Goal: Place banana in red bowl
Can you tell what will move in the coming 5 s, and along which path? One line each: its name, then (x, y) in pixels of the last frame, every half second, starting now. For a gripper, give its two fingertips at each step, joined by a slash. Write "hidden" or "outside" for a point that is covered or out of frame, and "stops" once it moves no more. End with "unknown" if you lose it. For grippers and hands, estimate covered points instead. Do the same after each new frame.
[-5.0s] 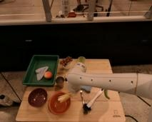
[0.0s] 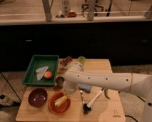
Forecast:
robot gripper: (64, 95)/(69, 99) (64, 96)/(69, 99) (64, 96)/(68, 99) (63, 96)/(68, 99) (60, 94)/(70, 100) (58, 92)/(71, 101) (57, 92)/(72, 101) stops

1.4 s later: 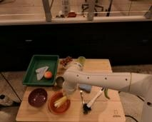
robot gripper: (64, 96)/(68, 99) (61, 94)/(70, 100) (58, 93)/(71, 101) (57, 92)/(72, 101) stops

